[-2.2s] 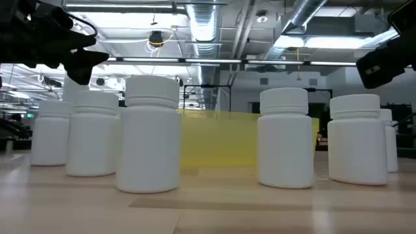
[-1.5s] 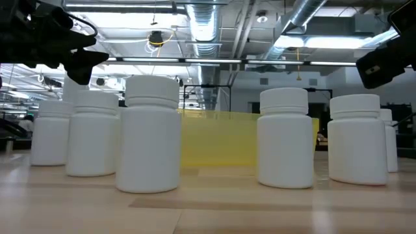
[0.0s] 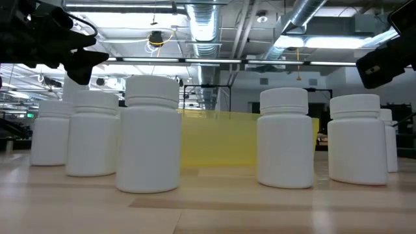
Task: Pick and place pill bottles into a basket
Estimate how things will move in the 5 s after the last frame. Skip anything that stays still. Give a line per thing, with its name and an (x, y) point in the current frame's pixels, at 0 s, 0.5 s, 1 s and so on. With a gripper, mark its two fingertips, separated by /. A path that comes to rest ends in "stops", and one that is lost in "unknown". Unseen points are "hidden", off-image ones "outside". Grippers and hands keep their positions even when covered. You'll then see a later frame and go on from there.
robot's right gripper: (393, 50)/(374, 61) (393, 50)/(374, 60) (390, 53)/(371, 59) (390, 46)/(371, 57) (366, 48)/(354, 59) (315, 57)/(315, 62) (295, 76)/(292, 77) (285, 103)/(277, 103) (283, 124)/(274, 123) (279, 130)/(270, 128) (281, 135)/(270, 134)

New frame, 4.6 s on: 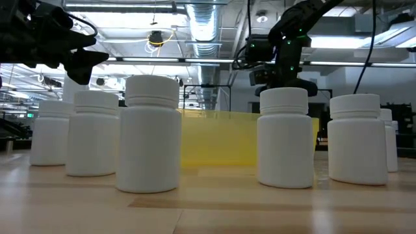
white pill bottle: hidden hidden hidden hidden hidden (266, 92) (251, 77) (248, 92) (245, 123) (240, 133) hidden
robot's right gripper: (279, 130)/(270, 128) (281, 140)/(271, 138) (283, 143)/(274, 142) (283, 143)/(275, 142) (284, 131)/(277, 131) (274, 97)/(269, 99) (258, 76)/(250, 79) (256, 92)/(248, 94) (257, 127)/(247, 128) (247, 131)/(237, 131) (247, 134)/(236, 134)

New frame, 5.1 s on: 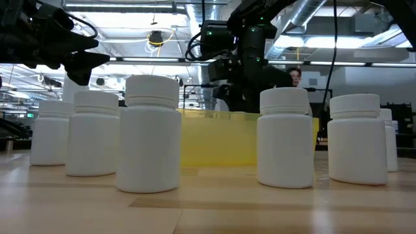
robot's right gripper: (247, 134)/(235, 134) (247, 134)/(235, 134) (255, 133)/(239, 133) (260, 101)/(244, 104) (234, 90)/(229, 91) (235, 105)/(230, 106) (239, 117)/(233, 117) (238, 123)/(232, 123) (237, 123)/(231, 122) (237, 123)/(231, 123) (242, 142)/(235, 141)

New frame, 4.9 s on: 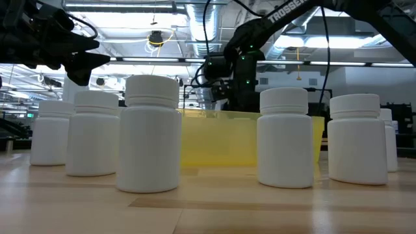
white pill bottle: hidden hidden (229, 116) (215, 80) (204, 81) (194, 102) (188, 121) hidden hidden hidden hidden
robot's right gripper: (242, 142)/(235, 141) (239, 142)/(233, 141) (236, 126)/(232, 125) (217, 77)/(213, 79) (210, 79)/(203, 81) (203, 112)/(195, 114) (195, 129)/(187, 130) (196, 130)/(184, 129) (198, 130)/(185, 129) (201, 112)/(187, 111) (230, 72)/(218, 72)

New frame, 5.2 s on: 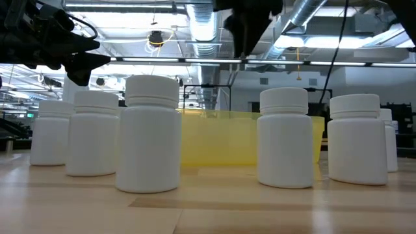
robot's right gripper: (248, 57)/(240, 60) (300, 35)/(288, 47) (348, 79)/(333, 88) (379, 99)/(359, 107) (390, 98)/(364, 105) (398, 121)/(371, 123) (396, 139)/(369, 139) (383, 143)/(361, 141) (374, 142)/(361, 141) (379, 141)/(366, 141) (373, 113)/(362, 114)

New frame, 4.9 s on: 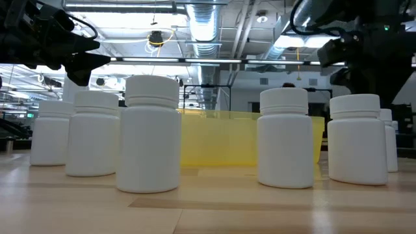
white pill bottle: hidden hidden hidden (265, 85) (260, 99) (256, 113) hidden hidden hidden hidden hidden
robot's right gripper: (379, 121)/(366, 123) (337, 75)/(329, 79) (297, 68)/(290, 72) (264, 85)/(258, 88) (257, 109)/(251, 111) (254, 110)/(249, 113) (262, 122)/(257, 124) (255, 127)/(249, 128) (261, 131)/(255, 133) (265, 130)/(256, 133) (259, 98)/(251, 104)

